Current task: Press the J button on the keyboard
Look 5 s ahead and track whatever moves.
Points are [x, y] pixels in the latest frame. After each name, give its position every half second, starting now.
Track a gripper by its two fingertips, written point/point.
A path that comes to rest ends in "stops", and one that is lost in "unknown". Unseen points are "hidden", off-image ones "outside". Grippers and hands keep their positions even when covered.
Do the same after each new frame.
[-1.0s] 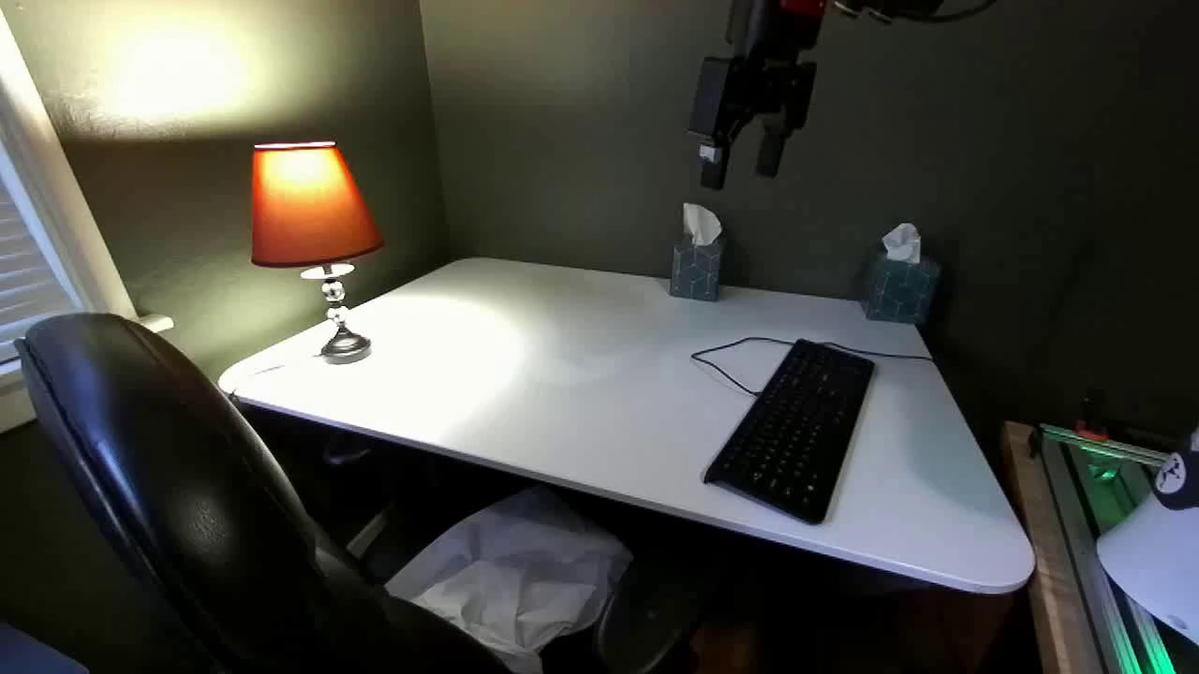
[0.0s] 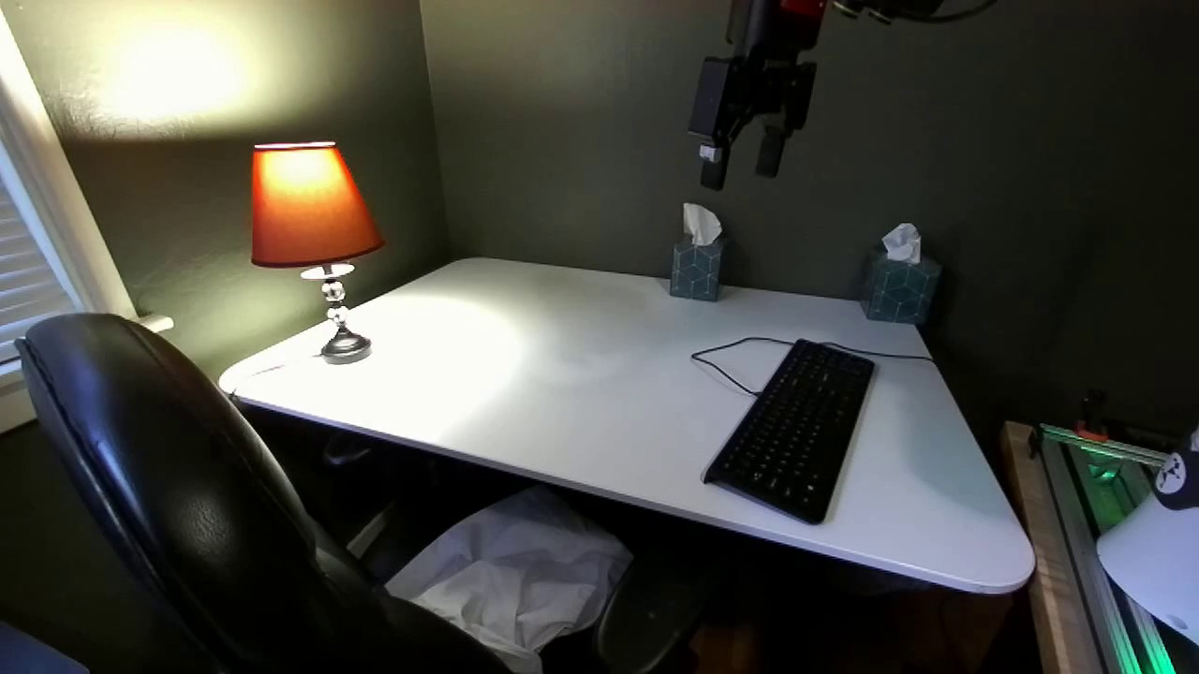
gripper: [764, 175]/[715, 188] [777, 194]/[730, 210] [787, 231]/[755, 255] [801, 274]/[783, 301] [808, 312]/[799, 339] [812, 339]/[806, 368] [810, 341]/[804, 369] [810, 341]/[804, 369] [813, 347]/[806, 375] [820, 367]/[817, 387] [820, 388]/[820, 391]

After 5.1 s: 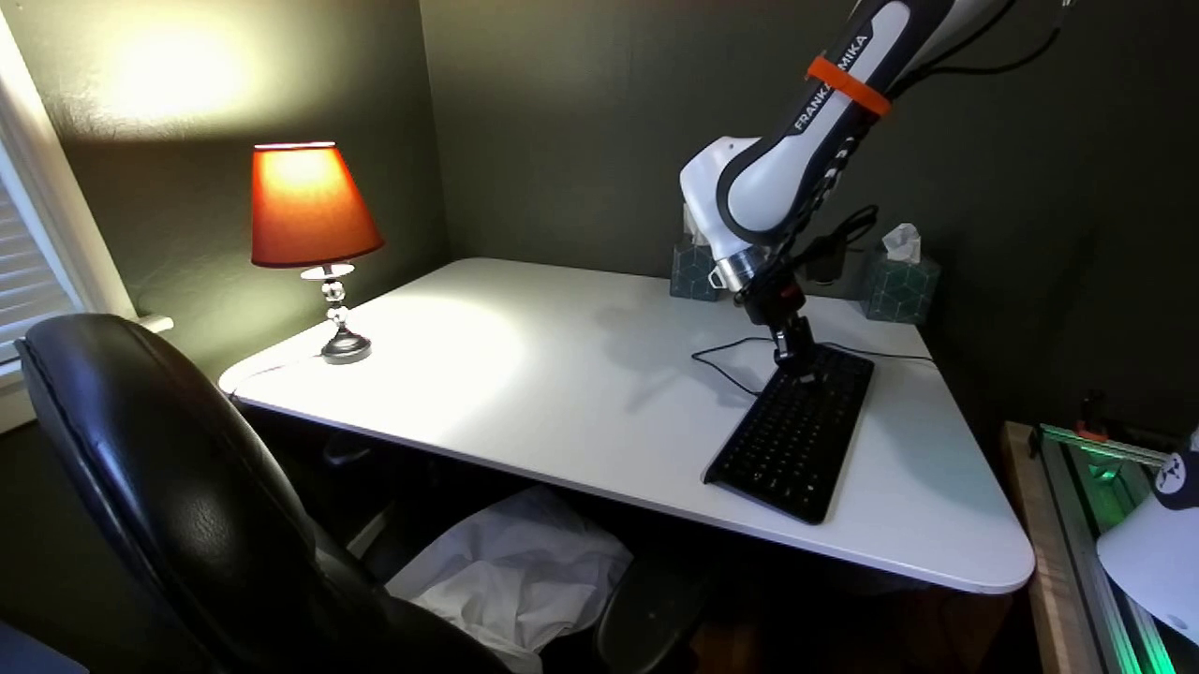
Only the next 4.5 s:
gripper: [818, 391]/[818, 392] [816, 402]/[816, 403] [810, 413]/[810, 413] [805, 419]/[805, 420] [806, 422]/[806, 423] [803, 423]/[803, 423] [803, 423]/[803, 423] [803, 423]/[803, 423] [801, 419]/[801, 419] [807, 401]/[804, 416]

